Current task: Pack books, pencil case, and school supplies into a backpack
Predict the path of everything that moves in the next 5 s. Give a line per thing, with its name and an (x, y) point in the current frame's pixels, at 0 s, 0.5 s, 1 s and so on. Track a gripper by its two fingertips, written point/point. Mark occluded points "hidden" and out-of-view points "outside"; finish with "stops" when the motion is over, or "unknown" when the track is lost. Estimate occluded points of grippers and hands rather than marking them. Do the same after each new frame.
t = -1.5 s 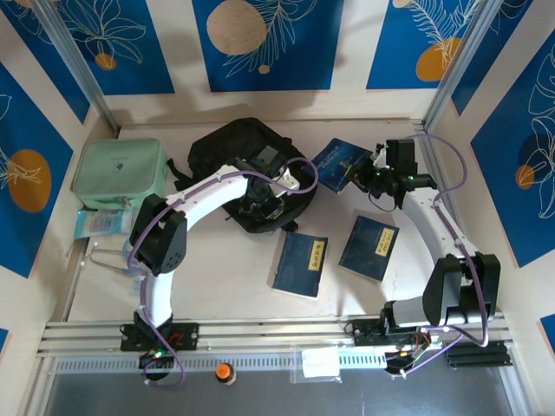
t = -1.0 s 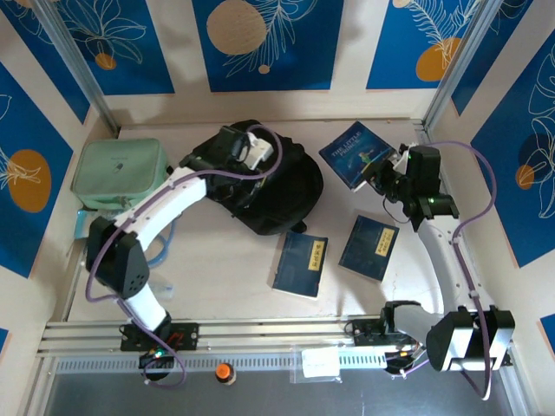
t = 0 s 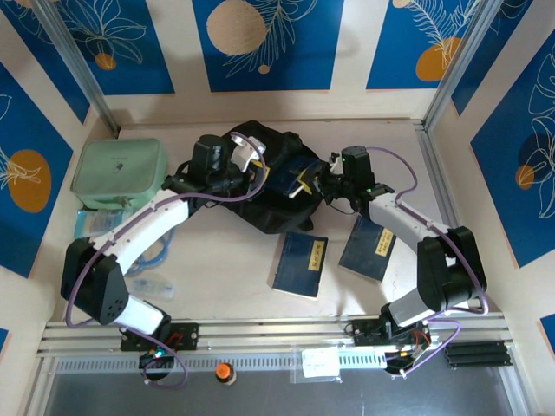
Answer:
black backpack: (258, 177) (258, 178) (258, 178) (258, 179) (259, 179) (255, 174) (247, 167) stops
blue illustrated book: (291, 175) (281, 177) (271, 178) hidden hidden hidden hidden hidden hidden hidden hidden
navy notebook with yellow label: (300, 264) (300, 264) (300, 264) (300, 264) (300, 264) (300, 264) (300, 264) (305, 257) (310, 245) stops
left gripper: (261, 166)/(258, 169) (260, 167)/(257, 170) (260, 168)/(256, 170) (268, 176)/(259, 181) (275, 192)/(266, 196) (268, 192)/(261, 194) (254, 181)/(249, 183) (263, 182)/(257, 185) (296, 211)/(289, 215) (306, 227)/(288, 235) (308, 228)/(287, 240)
right gripper: (300, 177)/(303, 182) (290, 178)/(294, 185) (280, 178)/(286, 188) (294, 175)/(305, 190) (318, 185)/(327, 195) (315, 208)/(321, 213) (298, 233)/(302, 238) (303, 235)/(307, 238) (316, 219)/(321, 225) (325, 230)/(328, 236) (326, 233)/(329, 239)

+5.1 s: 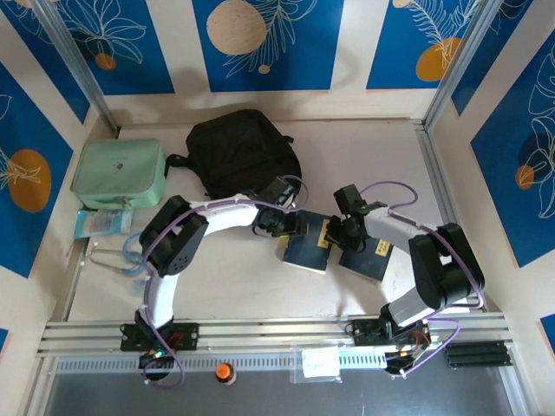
navy notebook with yellow label: (310, 241) (317, 234) (320, 230) (317, 231) (309, 216) (294, 177) (289, 148) (288, 145) (304, 156) (322, 164) (333, 168)
left gripper: (308, 228)/(287, 240) (317, 221)/(301, 232) (321, 218)/(309, 227) (315, 221)/(308, 226) (306, 208)/(301, 211) (289, 173)/(285, 177) (281, 149)/(277, 154) (279, 147)/(276, 152) (270, 167)/(265, 172) (271, 188)/(263, 192) (283, 201)/(271, 204)
right gripper: (326, 233)/(329, 239) (329, 231)/(331, 238) (330, 230)/(333, 237) (330, 231)/(333, 239) (326, 220)/(335, 232) (314, 190)/(323, 211) (304, 166)/(308, 188) (299, 160)/(302, 173) (312, 166)/(315, 172) (328, 172)/(331, 177) (339, 176)/(341, 181)

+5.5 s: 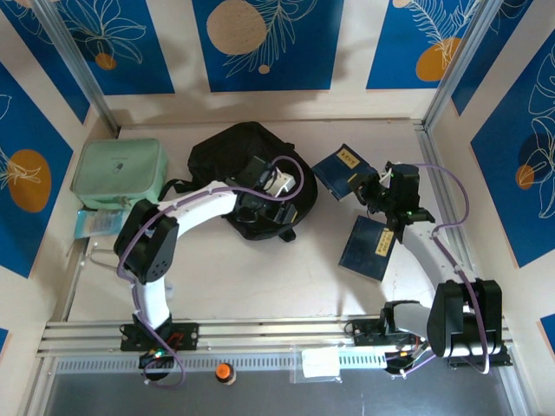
navy notebook with yellow label: (344, 172) (345, 175) (347, 178) (356, 179) (343, 187) (308, 194) (290, 187) (281, 184) (274, 185) (268, 185) (268, 185)
left gripper: (294, 215)/(278, 216) (294, 220)/(280, 218) (292, 221)/(282, 219) (284, 202)/(278, 203) (271, 179)/(268, 182) (267, 167)/(263, 169) (272, 166)/(268, 168) (275, 167)/(271, 169) (275, 168)/(271, 170) (276, 168)/(271, 170) (277, 173)/(267, 175)
right gripper: (349, 179)/(352, 185) (351, 182)/(353, 188) (352, 185)/(354, 190) (360, 187)/(363, 192) (349, 195)/(352, 200) (318, 197)/(321, 202) (299, 187)/(302, 193) (290, 184)/(293, 190) (285, 186)/(289, 193) (281, 185)/(285, 196) (294, 183)/(301, 196)

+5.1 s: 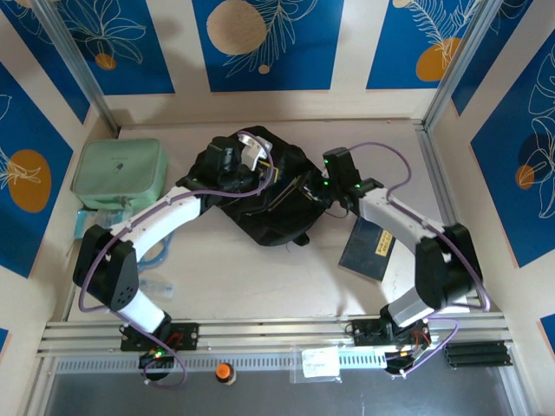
black backpack: (262, 185) (264, 185) (256, 178) (252, 176) (252, 176) (252, 177) (252, 177) (253, 178) (252, 176) (248, 172) (246, 171)
navy notebook with yellow label: (369, 248) (369, 248) (369, 248) (362, 243) (351, 235) (339, 227) (336, 226) (336, 226) (336, 226) (334, 226) (331, 224)
left gripper: (277, 174)/(266, 176) (277, 198)/(270, 201) (260, 194)/(254, 196) (268, 195)/(262, 198) (294, 200)/(285, 206) (319, 206)/(308, 213) (328, 210)/(313, 215) (333, 213)/(315, 217) (325, 228)/(309, 234) (320, 226)/(306, 235) (319, 222)/(304, 233)
right gripper: (297, 183)/(305, 196) (343, 199)/(349, 205) (345, 214)/(351, 219) (347, 218)/(352, 223) (347, 214)/(352, 219) (348, 210)/(352, 216) (350, 214)/(353, 219) (351, 218)/(354, 224) stops

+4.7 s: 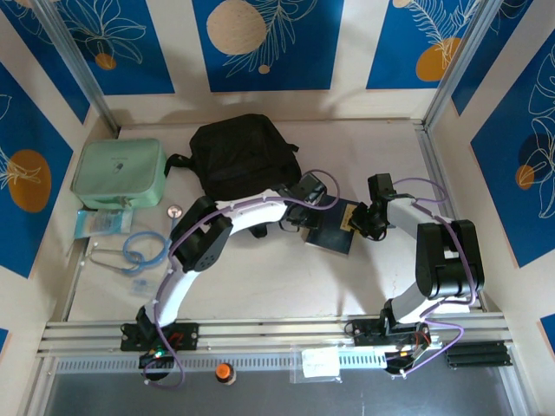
navy notebook with yellow label: (334, 225) (331, 224) (332, 216) (323, 203) (309, 189) (291, 173) (272, 155) (269, 148) (269, 147) (285, 153) (311, 161)
left gripper: (318, 223)/(304, 233) (320, 220)/(304, 232) (328, 209)/(316, 219) (322, 198)/(315, 204) (305, 189)/(300, 194) (287, 177)/(283, 181) (270, 162)/(267, 167) (268, 157)/(265, 161) (268, 156)/(264, 162) (268, 173)/(263, 181) (271, 199)/(263, 204)
right gripper: (349, 220)/(353, 226) (347, 219)/(350, 225) (344, 217)/(348, 223) (340, 212)/(347, 222) (337, 207)/(349, 221) (326, 194)/(337, 213) (304, 171)/(308, 195) (285, 160)/(288, 181) (282, 157)/(286, 172) (296, 163)/(299, 171) (319, 170)/(322, 175)

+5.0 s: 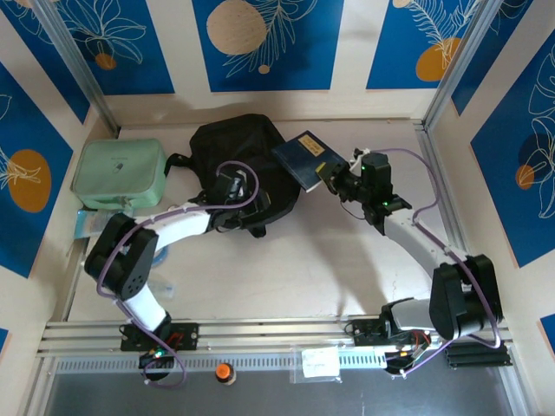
black backpack: (246, 171) (255, 177) (255, 177) (255, 177) (256, 178) (258, 179) (258, 180) stops
navy notebook with yellow label: (310, 160) (330, 172) (336, 179) (342, 179) (345, 180) (338, 188) (310, 199) (294, 192) (280, 185) (276, 184) (272, 186)
left gripper: (269, 198)/(261, 203) (296, 211)/(280, 216) (294, 218)/(278, 219) (294, 220)/(281, 219) (288, 209)/(282, 209) (283, 188)/(280, 190) (282, 175)/(279, 177) (281, 170)/(278, 173) stops
right gripper: (317, 169)/(320, 174) (337, 179)/(340, 185) (342, 185)/(345, 190) (348, 185)/(350, 190) (350, 187)/(353, 192) (344, 194)/(347, 200) (320, 202)/(323, 207) (305, 193)/(308, 198) (291, 187)/(293, 192) (285, 186)/(288, 192) (283, 189)/(288, 197)

